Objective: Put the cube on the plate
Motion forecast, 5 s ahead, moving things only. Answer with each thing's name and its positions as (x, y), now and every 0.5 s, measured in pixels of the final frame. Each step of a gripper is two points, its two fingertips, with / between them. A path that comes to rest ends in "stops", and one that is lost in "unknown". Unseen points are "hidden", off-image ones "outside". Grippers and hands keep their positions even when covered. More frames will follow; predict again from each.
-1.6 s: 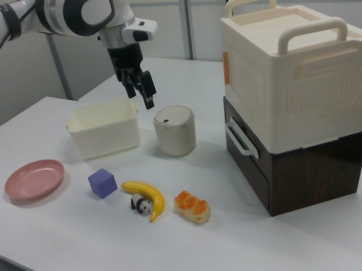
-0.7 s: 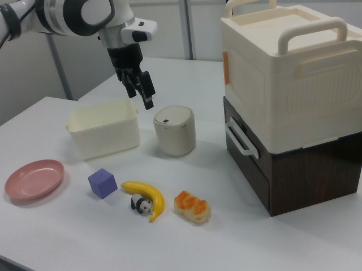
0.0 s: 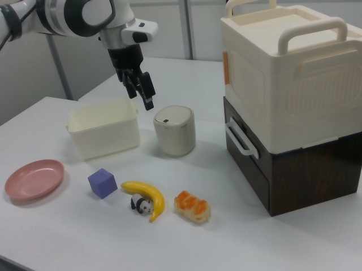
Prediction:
gripper: (150, 108)/(135, 98) (153, 102)/(138, 91) (142, 101)/(128, 89) (136, 99)/(119, 90) (131, 100)/(111, 93) (130, 102)/(110, 95) (130, 105)/(110, 99) (125, 116)/(102, 111) (122, 140)/(102, 138) (114, 157)/(96, 157) (109, 164)/(94, 164)

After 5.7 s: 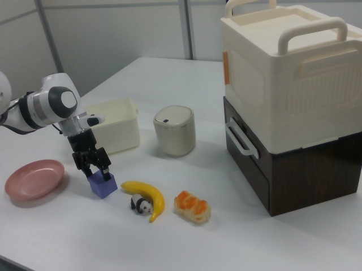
purple cube: (102, 183) (106, 186) (102, 186) (79, 179) (55, 171) (37, 166) (38, 168) (38, 171) stops
gripper: (108, 180)/(93, 180) (111, 186)/(97, 186) (112, 191)/(103, 191) (99, 171)/(90, 172) (57, 158)/(49, 159) (37, 172)/(30, 172) (36, 171)/(29, 170) (35, 169)/(27, 168) (50, 151)/(40, 153) (90, 110)/(72, 110) (136, 104)/(112, 97)

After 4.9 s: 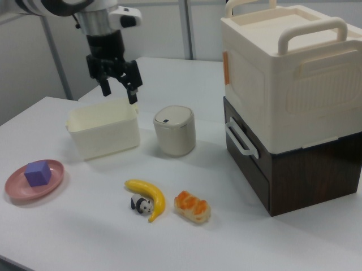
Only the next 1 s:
gripper: (132, 102)/(108, 96) (141, 106)/(116, 99) (146, 111)/(121, 104)

